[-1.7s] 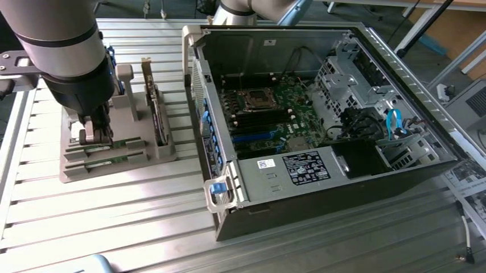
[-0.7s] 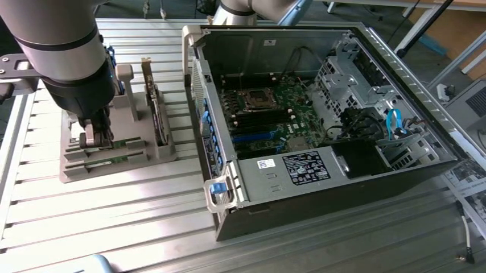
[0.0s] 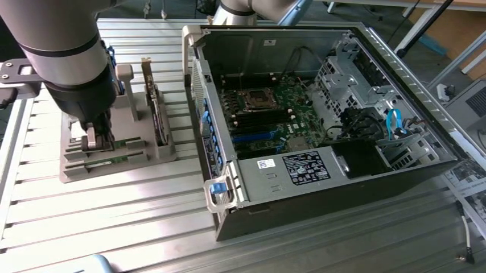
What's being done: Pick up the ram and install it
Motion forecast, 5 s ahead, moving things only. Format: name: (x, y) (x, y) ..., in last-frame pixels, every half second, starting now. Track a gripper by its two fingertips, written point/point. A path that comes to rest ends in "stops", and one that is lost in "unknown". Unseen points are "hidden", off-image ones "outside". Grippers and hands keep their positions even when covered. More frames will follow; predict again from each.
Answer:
robot gripper: (105, 152)/(103, 146) (106, 154)/(105, 148) (107, 156)/(106, 149) (107, 156)/(106, 150) (108, 156)/(106, 150) (108, 156)/(106, 150) (109, 156)/(107, 150) (110, 156)/(109, 150) stops

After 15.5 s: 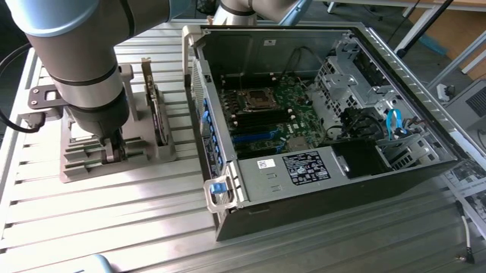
green RAM stick: (106, 161) (106, 159) (104, 156) (103, 154) (102, 151) (101, 149) (99, 146) (97, 142) (95, 138) (93, 133) (91, 129)
robot gripper: (117, 161)/(116, 159) (116, 159)/(115, 157) (116, 156)/(115, 154) (115, 153)/(115, 151) (114, 150)/(114, 148) (113, 147)/(112, 144) (112, 143)/(111, 141) (111, 139)/(110, 137) (110, 135)/(109, 132) (109, 130)/(108, 128) (108, 125)/(107, 123)

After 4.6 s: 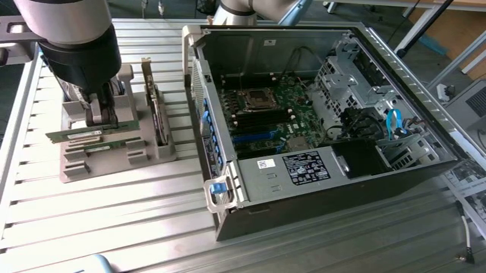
green RAM stick: (93, 132) (91, 128) (90, 123) (89, 119) (87, 115) (85, 111) (84, 108) (82, 105) (81, 103) (81, 100) (80, 98)
robot gripper: (109, 129)/(108, 127) (108, 124)/(107, 122) (108, 119)/(107, 117) (107, 115)/(106, 113) (106, 111)/(105, 108) (105, 107)/(104, 105) (104, 103)/(103, 101) (103, 100)/(103, 98) (103, 97)/(102, 95) (102, 95)/(101, 93) (101, 92)/(101, 90)

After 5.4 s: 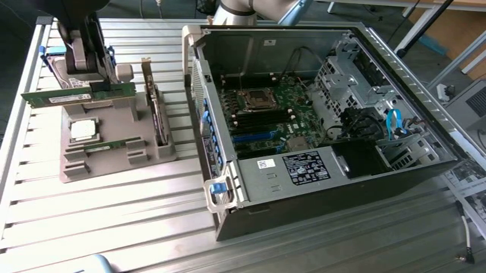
green RAM stick: (79, 96) (85, 95) (90, 95) (97, 94) (107, 94) (116, 93) (125, 92) (134, 91) (143, 91) (151, 91) (156, 90)
robot gripper: (101, 90)/(100, 88) (107, 90)/(106, 88) (112, 90)/(111, 87) (119, 89)/(118, 87) (128, 89)/(127, 86) (137, 88)/(136, 86) (146, 87)/(145, 85) (154, 87)/(154, 85) (163, 87)/(162, 84) (172, 86)/(171, 84) (177, 86)/(176, 83)

